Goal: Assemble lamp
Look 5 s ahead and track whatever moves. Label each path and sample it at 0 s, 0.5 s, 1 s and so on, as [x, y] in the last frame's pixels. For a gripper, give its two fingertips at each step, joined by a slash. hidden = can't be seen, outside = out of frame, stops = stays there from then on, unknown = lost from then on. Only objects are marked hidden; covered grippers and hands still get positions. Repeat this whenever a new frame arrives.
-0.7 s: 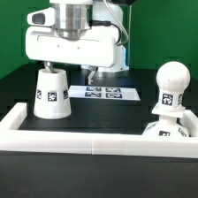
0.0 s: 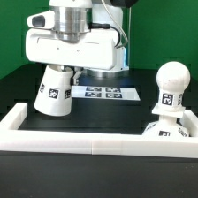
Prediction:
white lamp shade: [54, 91] [71, 84] [90, 72] [113, 54] [134, 48] [154, 43] [174, 37] [174, 62] [167, 75] [157, 82] [154, 87]
white lamp base: [167, 126] [167, 126] [167, 126] [167, 126] [167, 126] [167, 126] [167, 126] [167, 126] [161, 125] [152, 124] [151, 124]
gripper: [67, 84]/[72, 84] [73, 84]/[75, 84] [112, 59]/[114, 59] [128, 45]/[130, 45] [140, 35]/[142, 35] [172, 12]/[175, 11] [196, 30]/outside [195, 52]/[196, 52] [192, 67]/[195, 67] [174, 61]/outside [170, 49]/outside

